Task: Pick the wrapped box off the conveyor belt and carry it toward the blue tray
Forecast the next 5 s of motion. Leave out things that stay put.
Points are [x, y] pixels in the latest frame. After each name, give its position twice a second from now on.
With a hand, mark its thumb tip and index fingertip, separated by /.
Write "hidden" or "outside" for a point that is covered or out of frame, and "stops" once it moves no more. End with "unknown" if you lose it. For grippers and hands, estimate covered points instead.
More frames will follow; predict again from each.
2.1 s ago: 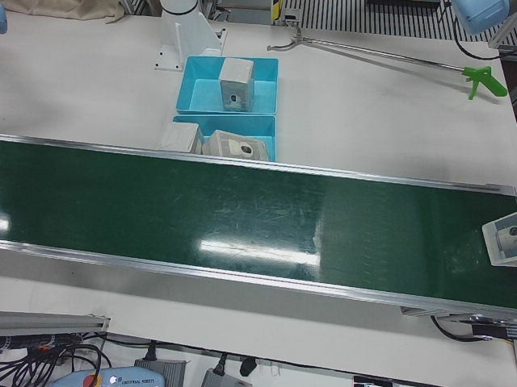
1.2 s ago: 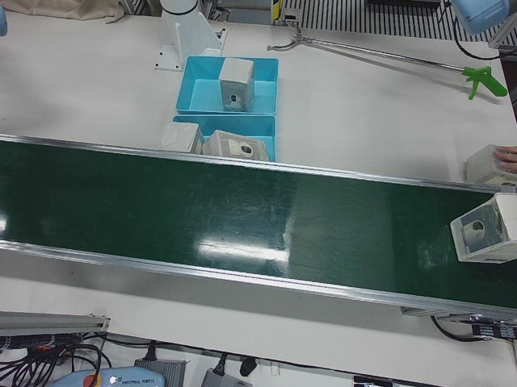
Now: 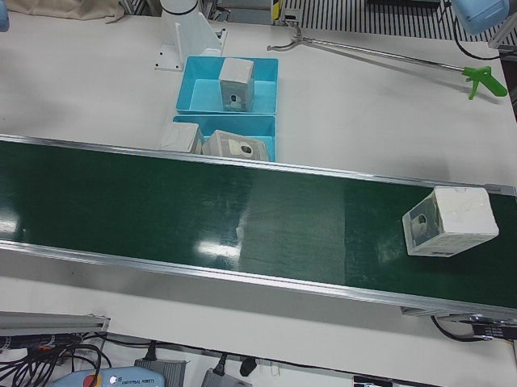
white plastic-wrapped box: [449, 222] [428, 219] [407, 217] [386, 214] [366, 212] [345, 210] [324, 207] [303, 205] [281, 203] [259, 200] [238, 198]

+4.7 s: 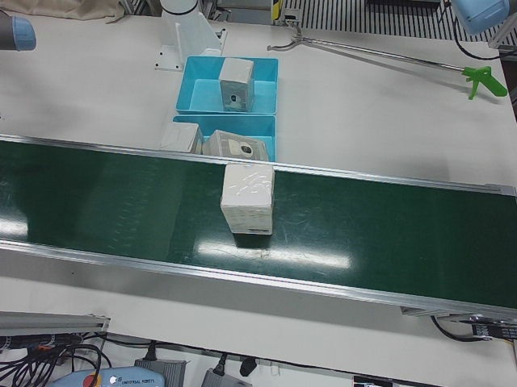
white plastic-wrapped box: [248, 199] [229, 197] [210, 194] [191, 192] [171, 190] [153, 188] [135, 186] [117, 184] [98, 181] [80, 179] [62, 177]
five-fingered robot hand: outside [8, 123]/[0, 190] outside outside [11, 129]/[0, 200] [15, 129]/[3, 201] [22, 130]/[7, 202] [30, 131]/[15, 202] [40, 133]/[24, 201] [50, 135]/[33, 200] [49, 145]/[44, 210]

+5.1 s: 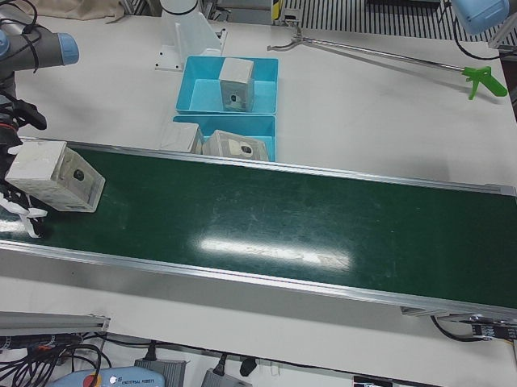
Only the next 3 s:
white plastic-wrapped box: [57, 177] [50, 151] [53, 123] [119, 82] [172, 90] [219, 118] [246, 133]
five-fingered robot hand: [48, 148]/[47, 213] [45, 124]/[37, 177] [51, 98]/[39, 141] [113, 65]/[106, 101] [147, 52]/[146, 104] [171, 48]/[174, 125] [184, 45]/[190, 136]

